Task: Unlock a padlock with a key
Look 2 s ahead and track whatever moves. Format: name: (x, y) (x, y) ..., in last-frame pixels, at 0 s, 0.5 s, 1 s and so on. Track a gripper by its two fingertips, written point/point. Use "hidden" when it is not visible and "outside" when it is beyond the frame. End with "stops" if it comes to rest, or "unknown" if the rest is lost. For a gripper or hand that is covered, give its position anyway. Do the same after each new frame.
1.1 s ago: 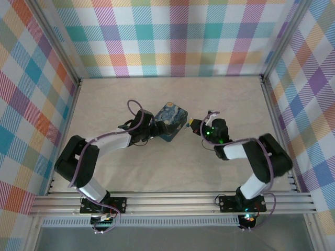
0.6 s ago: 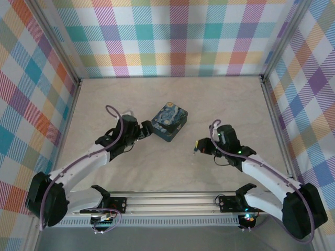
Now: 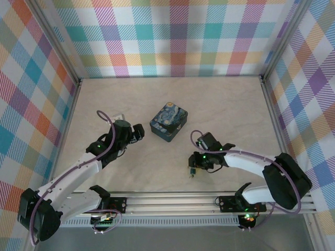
robot's left gripper: (121, 130)/(139, 125) (104, 125)/(124, 118) (88, 135)/(107, 128) (95, 132)/(114, 128) (101, 123)/(119, 121)
robot's right gripper: (190, 162)/(195, 163) (201, 130)/(219, 129) (220, 122)/(239, 123) (222, 124)/(241, 124) (224, 117)/(242, 117)

